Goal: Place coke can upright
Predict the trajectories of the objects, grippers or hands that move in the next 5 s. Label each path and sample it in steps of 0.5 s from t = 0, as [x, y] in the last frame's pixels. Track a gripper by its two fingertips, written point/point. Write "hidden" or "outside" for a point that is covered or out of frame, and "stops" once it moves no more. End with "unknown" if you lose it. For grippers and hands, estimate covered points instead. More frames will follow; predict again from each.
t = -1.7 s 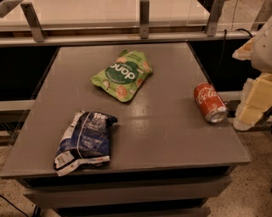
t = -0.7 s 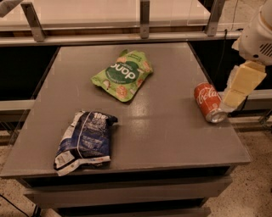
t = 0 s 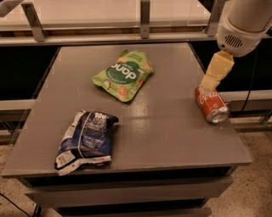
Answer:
red Coca-Cola can: [210, 103] [210, 103] [210, 103] [210, 103] [210, 103] [210, 103] [210, 103] [210, 103] [209, 103] [210, 98] [211, 93]
robot gripper: [204, 92]/[234, 50] [190, 92]/[236, 67] [180, 92]/[235, 80] [174, 91]/[234, 89] [176, 92]/[237, 91] [178, 94]/[238, 90] [179, 96]/[238, 89] [184, 100]/[227, 94] [191, 103]/[218, 97] [191, 97]/[212, 90] [190, 91]/[206, 83]

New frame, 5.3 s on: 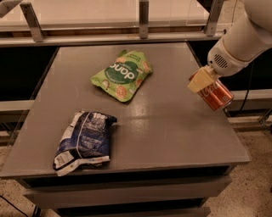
red Coca-Cola can: [211, 89] [211, 89] [211, 86] [210, 83] [214, 82] [212, 81] [207, 79] [204, 79] [202, 84] [201, 86] [200, 87]
robot gripper: [190, 88]/[202, 79] [190, 88]/[202, 79] [193, 84]/[203, 74] [197, 79]/[204, 69] [204, 77]/[209, 68] [202, 75]/[207, 67] [199, 72]/[204, 65] [197, 74]/[203, 65] [195, 84]/[202, 68] [195, 86]/[202, 71] [195, 86]/[203, 72]

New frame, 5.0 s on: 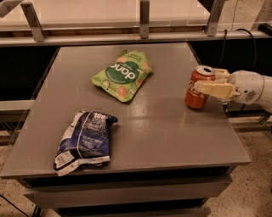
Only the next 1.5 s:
robot gripper: [195, 86]/[203, 72] [196, 86]/[203, 72] [202, 96]/[201, 67] [208, 104]/[200, 64]

